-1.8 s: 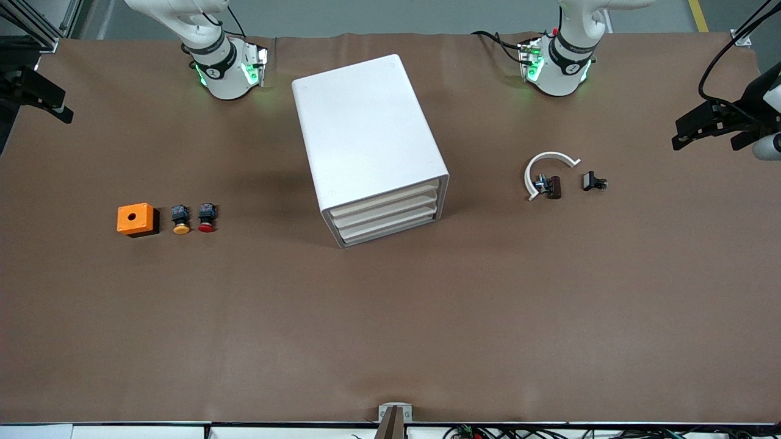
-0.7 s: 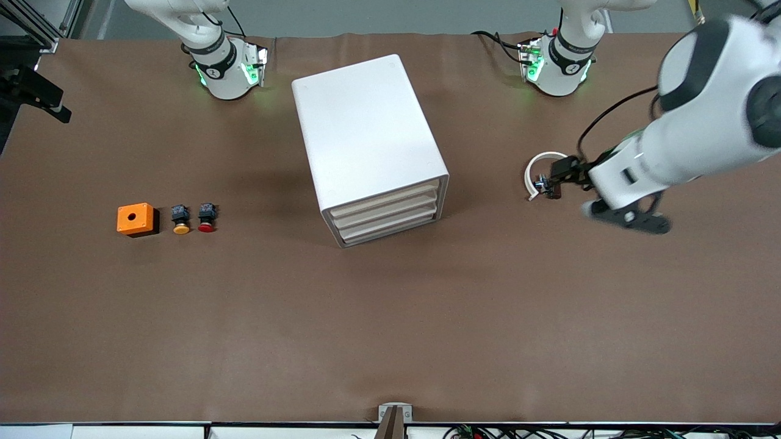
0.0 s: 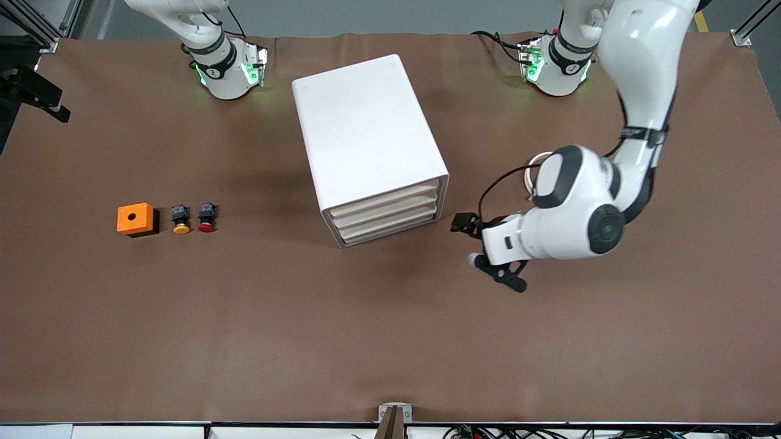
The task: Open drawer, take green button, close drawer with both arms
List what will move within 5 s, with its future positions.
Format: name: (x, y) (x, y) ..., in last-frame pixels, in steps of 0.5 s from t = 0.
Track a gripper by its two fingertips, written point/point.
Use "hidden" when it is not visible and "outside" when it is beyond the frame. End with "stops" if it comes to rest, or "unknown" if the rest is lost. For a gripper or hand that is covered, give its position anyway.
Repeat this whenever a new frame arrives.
white drawer: (375, 183) (375, 183) (375, 183) (375, 183) (375, 183) (375, 183) (375, 183) (376, 185) (379, 193) (384, 207) (390, 224)
robot's left gripper: (452, 228)/(481, 247) (415, 233)/(437, 254) (406, 227)/(422, 251) (406, 216)/(419, 243) (405, 214)/(416, 239) (404, 215)/(413, 234) (404, 216)/(408, 224) (407, 220)/(408, 223) (412, 229)/(414, 233) (418, 243)/(420, 246) (426, 260)/(428, 264)

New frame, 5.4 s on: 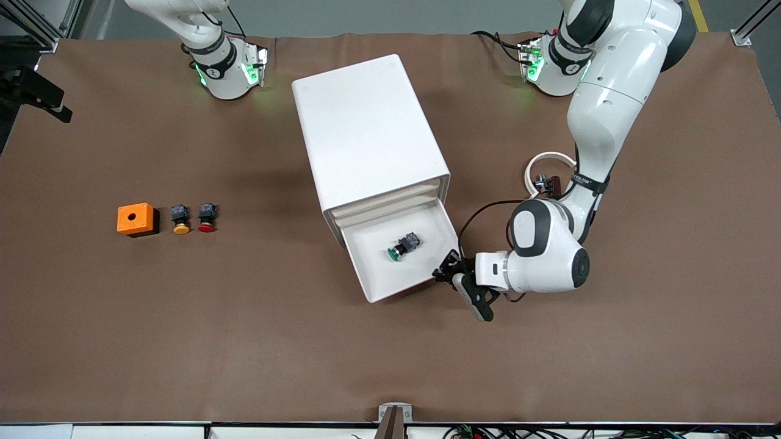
white drawer: (394, 238) (397, 250) stops
green push button: (404, 246) (406, 260) (408, 266) stops
robot's left gripper: (433, 274)/(436, 278) (443, 287)/(445, 290) (449, 291)/(463, 308) (458, 296)/(482, 323) (500, 302)/(529, 327) (536, 300)/(574, 318) (591, 271)/(638, 280) (626, 221)/(680, 228) (631, 206)/(684, 213) (653, 208)/(706, 212) (652, 206)/(704, 210)
robot's right gripper: (14, 117)/(69, 118) (22, 132)/(74, 135) (53, 158)/(100, 161) (137, 180)/(174, 195) (251, 208)/(271, 243) (322, 232)/(336, 270) (358, 248)/(368, 285) (384, 249)/(393, 283) (393, 253)/(403, 286) (400, 258)/(409, 290) (404, 255)/(414, 286)

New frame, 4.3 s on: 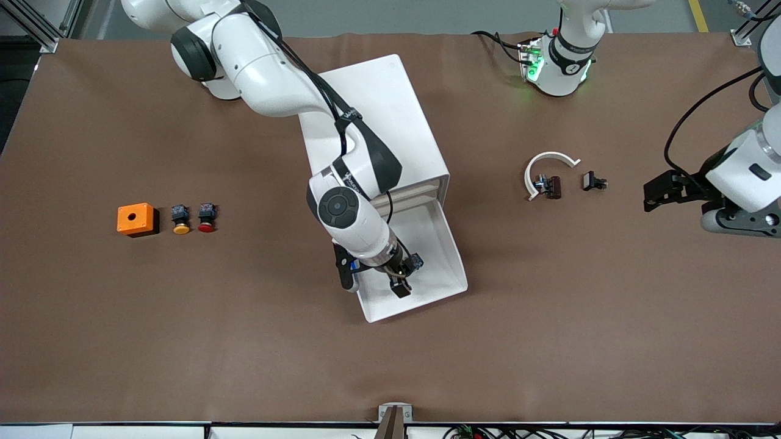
green push button: (408, 266) (408, 267) (408, 268) (407, 269) (398, 273) (374, 280) (349, 288) (319, 276) (288, 254) (256, 232) (244, 218)
robot's left gripper: (646, 207)/(700, 212) (652, 206)/(705, 210) (651, 206)/(704, 210) (652, 206)/(705, 210) (652, 206)/(704, 210) (651, 206)/(704, 210) (647, 206)/(699, 210) (588, 239)/(635, 247) (519, 284)/(558, 287) (486, 309)/(521, 302) (468, 323)/(498, 311)
robot's right gripper: (398, 257)/(408, 289) (402, 257)/(412, 288) (409, 252)/(419, 280) (416, 259)/(420, 273) (413, 264)/(417, 278) (402, 277)/(404, 294) (362, 273)/(369, 289) (312, 264)/(327, 271) (265, 254)/(283, 254) (241, 225)/(257, 223) (239, 203)/(254, 200)

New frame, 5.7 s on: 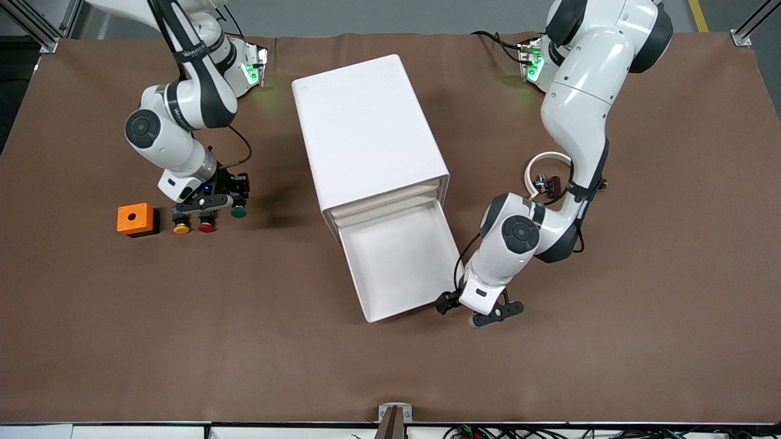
white drawer: (399, 256) (393, 244) (386, 222) (381, 204) (377, 192) (375, 183) stops
robot's left gripper: (441, 311)/(471, 302) (424, 298)/(455, 291) (397, 276)/(428, 271) (379, 258)/(410, 255) (370, 244)/(402, 241) (363, 230)/(394, 228) (371, 239)/(402, 235) (420, 264)/(453, 262) (525, 268)/(561, 266) (610, 235)/(650, 237) (644, 192)/(692, 194)
robot's right gripper: (231, 198)/(245, 195) (222, 204)/(235, 202) (225, 204)/(238, 202) (226, 205)/(241, 204) (219, 204)/(247, 201) (206, 199)/(238, 196) (139, 183)/(181, 177) (96, 177)/(142, 175) (60, 163)/(109, 164) (29, 123)/(81, 125) (22, 101)/(74, 104)

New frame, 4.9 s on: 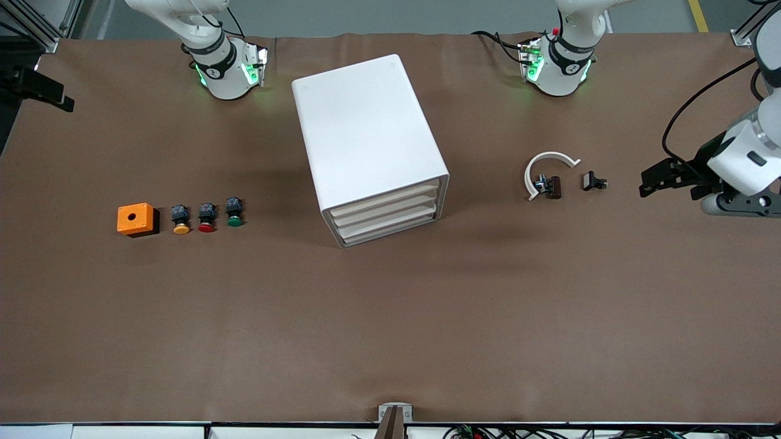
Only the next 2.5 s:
robot's left gripper: (641, 195)/(688, 197) (658, 190)/(709, 192) stops
robot's right gripper: (20, 104)/(71, 108) (34, 98)/(86, 99) (30, 101)/(83, 103) (21, 109)/(75, 111) stops

